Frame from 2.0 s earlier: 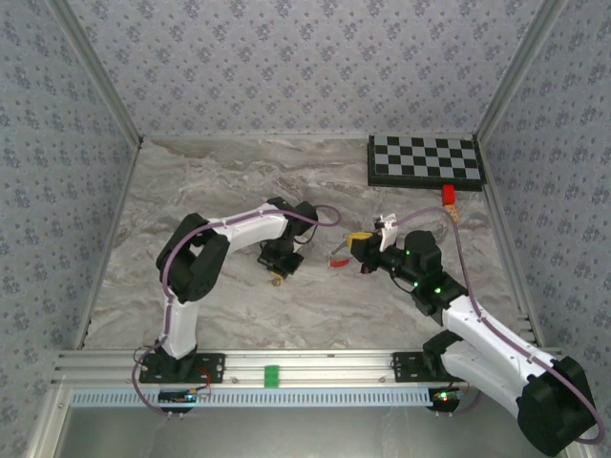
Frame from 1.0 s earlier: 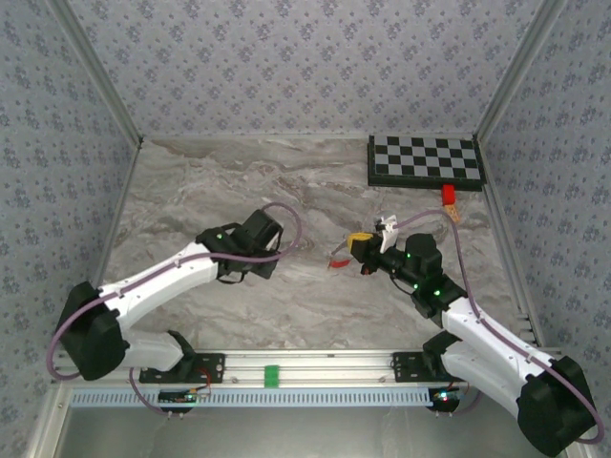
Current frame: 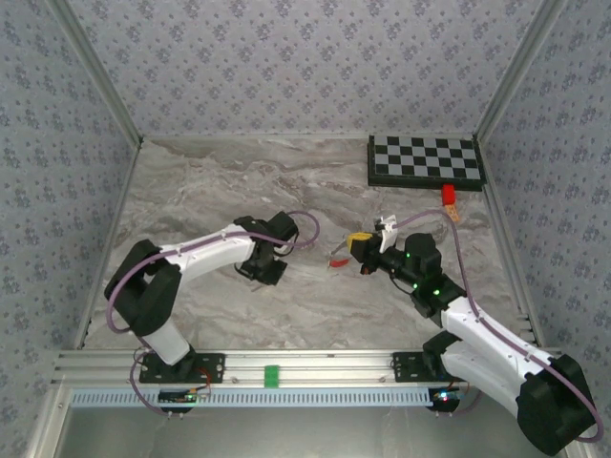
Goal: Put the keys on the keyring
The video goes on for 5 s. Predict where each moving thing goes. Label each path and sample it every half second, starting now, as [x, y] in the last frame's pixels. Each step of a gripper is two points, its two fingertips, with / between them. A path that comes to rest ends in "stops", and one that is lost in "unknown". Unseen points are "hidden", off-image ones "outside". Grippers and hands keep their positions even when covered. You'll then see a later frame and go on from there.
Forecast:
key with yellow tag: [260, 284] [269, 275] hidden hidden hidden [261, 284] [278, 278] hidden [265, 281] [263, 275] [261, 270]
robot's left gripper: [266, 278]/[266, 278] [273, 269]/[273, 269] [266, 273]/[266, 273] [259, 280]/[259, 280] [254, 288]/[254, 288] [265, 278]/[265, 278] [269, 273]/[269, 273] [260, 276]/[260, 277] [262, 276]/[262, 277] [266, 271]/[266, 271] [270, 265]/[270, 265]

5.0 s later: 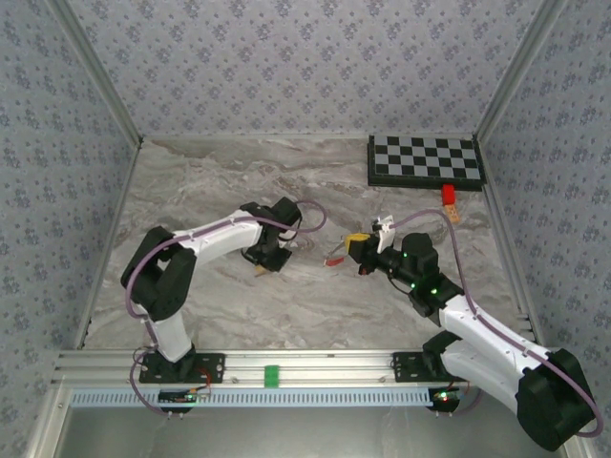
key with yellow tag: [261, 270] [266, 264] [268, 257] [271, 258] hidden hidden hidden [271, 259] stops
robot's left gripper: [270, 265]/[270, 265] [273, 258]/[273, 258] [277, 250]/[277, 250] [277, 250]/[277, 250] [276, 250]/[276, 250] [274, 250]/[276, 251] [271, 239]/[282, 241] [266, 248]/[273, 248] [266, 251]/[272, 251] [269, 254]/[274, 253] [272, 252]/[276, 251]

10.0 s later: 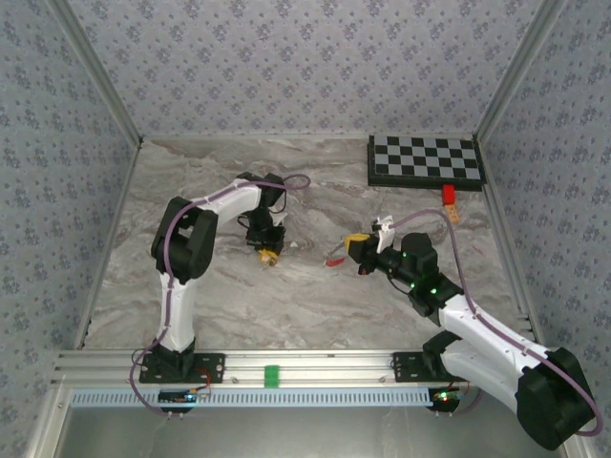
metal keyring with red grip: [336, 254] [336, 254] [336, 254] [339, 251] [344, 248] [339, 245] [332, 242] [333, 243] [334, 245] stops
key with yellow tag: [269, 260] [269, 260] [283, 245] hidden [312, 215] [318, 223] [326, 228] [329, 230] [330, 235] [329, 247] [328, 258]
robot's left gripper: [271, 256]/[274, 257] [273, 256]/[273, 256] [277, 242]/[277, 242] [293, 218]/[293, 218] [305, 208]/[305, 208] [317, 214]/[317, 214] [327, 212]/[327, 212] [327, 219]/[327, 219] [329, 223]/[329, 223] stops
robot's right gripper: [346, 239]/[346, 239] [346, 239]/[346, 239] [346, 239]/[346, 239] [350, 236]/[350, 236] [356, 234]/[356, 234] [351, 227]/[351, 227] [343, 222]/[343, 222] [341, 226]/[341, 226] [342, 228]/[342, 228] stops

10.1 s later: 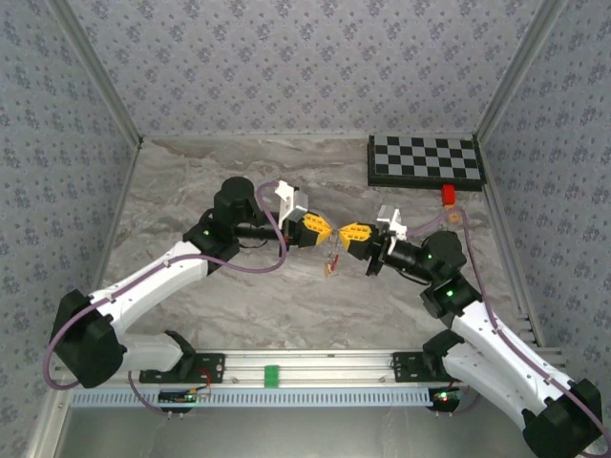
metal keyring with red grip: [334, 249] [332, 248] [332, 244] [332, 241] stops
key with yellow tag: [328, 264] [328, 262] [326, 257] [324, 251] [324, 248] [329, 250] [333, 253] [332, 252] [327, 247] [337, 252] [335, 255]
robot's left gripper: [331, 230]/[331, 230] [331, 229]/[331, 229] [330, 228]/[330, 228] [331, 227]/[333, 239] [331, 213]/[334, 223] [329, 206]/[331, 214] [335, 215]/[336, 222] [334, 214]/[336, 220] [332, 211]/[333, 218] [334, 216]/[335, 219] [335, 220]/[335, 220]
robot's right gripper: [341, 232]/[341, 232] [339, 230]/[339, 230] [342, 224]/[342, 224] [344, 222]/[344, 222] [344, 217]/[344, 217] [342, 214]/[342, 214] [341, 215]/[341, 215] [341, 216]/[341, 216] [340, 216]/[340, 216] [339, 217]/[339, 217] [339, 221]/[341, 217]

